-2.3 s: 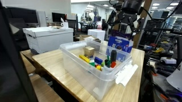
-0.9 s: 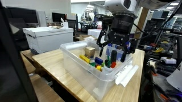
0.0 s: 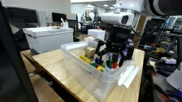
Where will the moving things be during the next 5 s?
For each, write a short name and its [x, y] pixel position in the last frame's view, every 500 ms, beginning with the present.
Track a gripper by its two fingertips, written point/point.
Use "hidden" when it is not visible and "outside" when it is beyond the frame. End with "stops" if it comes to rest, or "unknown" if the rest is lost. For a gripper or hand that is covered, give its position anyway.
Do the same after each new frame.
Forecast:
white jar with markers: [108, 73] [108, 73] [108, 73] [107, 73] [105, 61] [105, 52] [103, 45] [100, 38] [102, 31] [106, 28] [109, 31]
gripper: [100, 64]/[119, 67] [99, 63]/[117, 66] [99, 69]/[116, 70] [101, 71]/[112, 71] [99, 56]/[110, 57] [100, 49]/[111, 50] [97, 43]/[107, 45] [97, 35]/[106, 37] [99, 28]/[107, 30] [104, 26]/[111, 28] [108, 29]/[115, 30]

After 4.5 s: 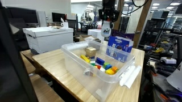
white jar with markers: [106, 28] [109, 31] [111, 36] [113, 42] [115, 47] [116, 50] [118, 52] [119, 53] [120, 55] [121, 58] [121, 58]
gripper: [104, 26]/[111, 28] [108, 29]/[115, 31] [109, 33]/[115, 36] [112, 40]/[118, 43] [114, 44]/[120, 48] [115, 47]/[121, 50] [117, 48]/[123, 52] [118, 50]/[124, 53] [119, 51]/[125, 55] [119, 54]/[125, 58] [119, 54]/[125, 58]

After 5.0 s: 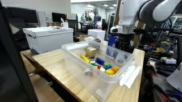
gripper: [119, 54]/[125, 58] [119, 55]/[125, 58] [119, 55]/[126, 58] [119, 55]/[126, 59] [118, 54]/[127, 59] [118, 53]/[127, 58] [116, 50]/[126, 56] [117, 46]/[126, 51] [119, 41]/[128, 46] [121, 37]/[128, 41] [124, 34]/[129, 39]

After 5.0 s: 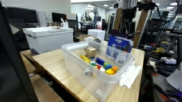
gripper: [124, 34]/[129, 39] [128, 33]/[128, 38] [129, 30]/[125, 35] [129, 28]/[123, 30] [130, 28]/[123, 30] [130, 28]/[123, 30] [128, 27]/[122, 28] [127, 23]/[124, 25] [126, 23]/[126, 24] [126, 23]/[129, 22] [128, 24]/[132, 24]

